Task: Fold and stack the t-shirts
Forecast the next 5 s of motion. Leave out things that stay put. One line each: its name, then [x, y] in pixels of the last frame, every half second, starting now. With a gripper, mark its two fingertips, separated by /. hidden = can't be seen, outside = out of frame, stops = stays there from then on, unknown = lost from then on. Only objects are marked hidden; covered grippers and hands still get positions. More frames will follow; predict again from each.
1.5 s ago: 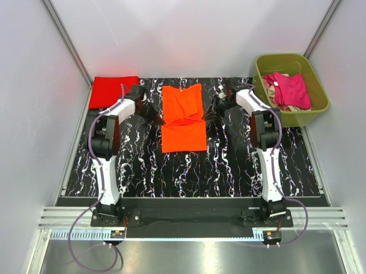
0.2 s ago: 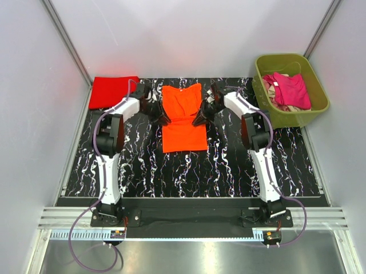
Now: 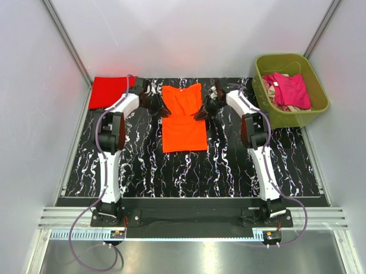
robot's left gripper: [168, 116]/[171, 113] [173, 130]/[177, 128] [169, 150]/[172, 148] [166, 150]/[169, 148] [173, 122]/[175, 120] [166, 122]/[168, 120] [155, 130]/[163, 124] [160, 168]/[163, 160] [159, 162]/[160, 156] [161, 158]/[161, 153] [161, 156]/[161, 155]
robot's right gripper: [195, 118]/[196, 119] [193, 128]/[197, 131] [194, 149]/[197, 152] [207, 149]/[210, 152] [192, 116]/[194, 119] [203, 116]/[205, 119] [203, 129]/[211, 135] [200, 157]/[206, 164] [200, 155]/[204, 160] [199, 151]/[204, 158] [200, 151]/[202, 155]

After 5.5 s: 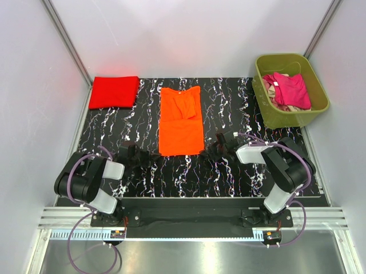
orange t-shirt: [182, 122] [183, 139] [184, 141] [184, 141] [185, 139] [185, 133] [185, 130] [186, 127] [187, 126] [187, 126] [187, 129]
robot's left gripper: [161, 155]/[161, 155] [162, 172]/[162, 172] [157, 174]/[157, 174] [154, 158]/[154, 158] [162, 126]/[162, 126] [163, 111]/[163, 111] [164, 109]/[164, 109] [166, 102]/[169, 99] [158, 100]/[167, 94] [161, 123]/[171, 119] [168, 140]/[175, 136]
robot's right gripper: [201, 153]/[201, 153] [202, 172]/[202, 172] [200, 182]/[200, 182] [204, 168]/[204, 168] [210, 136]/[210, 136] [208, 120]/[208, 120] [207, 117]/[207, 117] [208, 110]/[209, 111] [215, 95]/[222, 102] [208, 121]/[216, 130] [200, 128]/[206, 135]

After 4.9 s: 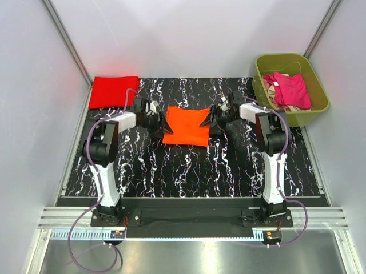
orange t-shirt: [187, 127] [189, 141] [189, 143] [189, 143] [189, 143] [188, 140] [188, 137] [189, 134] stops
robot's left gripper: [167, 137]/[174, 133] [166, 152]/[175, 148] [167, 129]/[174, 126] [170, 128]/[176, 125] [173, 126]/[173, 126] [166, 121]/[166, 121] [166, 123]/[166, 123] [163, 117]/[169, 114] [146, 132]/[157, 126] [135, 152]/[144, 141] [137, 159]/[144, 142]
robot's right gripper: [200, 127]/[207, 133] [205, 145]/[212, 152] [208, 127]/[214, 131] [209, 129]/[214, 132] [211, 129]/[211, 129] [210, 121]/[210, 121] [207, 124]/[207, 124] [210, 113]/[216, 116] [211, 127]/[223, 126] [193, 169]/[197, 152] [183, 164]/[181, 150]

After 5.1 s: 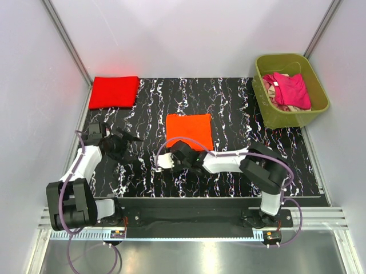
orange t-shirt: [189, 134] [189, 133] [189, 131] [189, 129] [187, 131] [184, 137] [163, 125] [142, 107] [131, 96] [127, 93] [126, 86]
robot's left gripper: [137, 158]/[143, 142] [141, 153]/[146, 137] [161, 140]/[165, 125] [167, 138]/[171, 122] [173, 129]/[177, 115] [174, 124]/[174, 124] [161, 112]/[161, 112] [140, 89]/[140, 89] [135, 80]/[136, 80] [125, 74]/[125, 74] [123, 69]/[123, 69]
robot's right gripper: [180, 160]/[178, 148] [177, 152]/[177, 151] [180, 140]/[180, 140] [180, 135]/[180, 135] [179, 134]/[179, 134] [182, 140]/[186, 129] [202, 150]/[210, 137] [206, 154]/[215, 143] [206, 156]/[214, 144] [205, 158]/[213, 147] [203, 157]/[211, 146]

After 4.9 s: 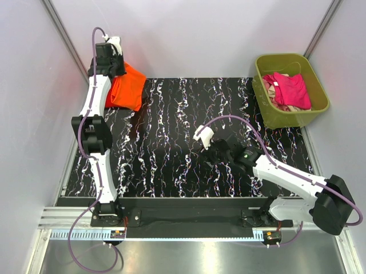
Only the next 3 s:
orange t-shirt: [126, 87] [125, 85] [122, 85] [119, 86] [116, 88] stops
robot's left gripper: [123, 69]/[124, 69] [119, 67]/[119, 67] [114, 67]/[115, 67] [109, 68]/[109, 68] [105, 70]/[105, 70] [93, 75]/[108, 71] [102, 82]/[118, 75]
robot's right gripper: [203, 157]/[211, 146] [202, 157]/[210, 146] [200, 156]/[208, 146] [197, 156]/[204, 146] [194, 157]/[202, 147] [191, 157]/[197, 147] [193, 158]/[203, 150]

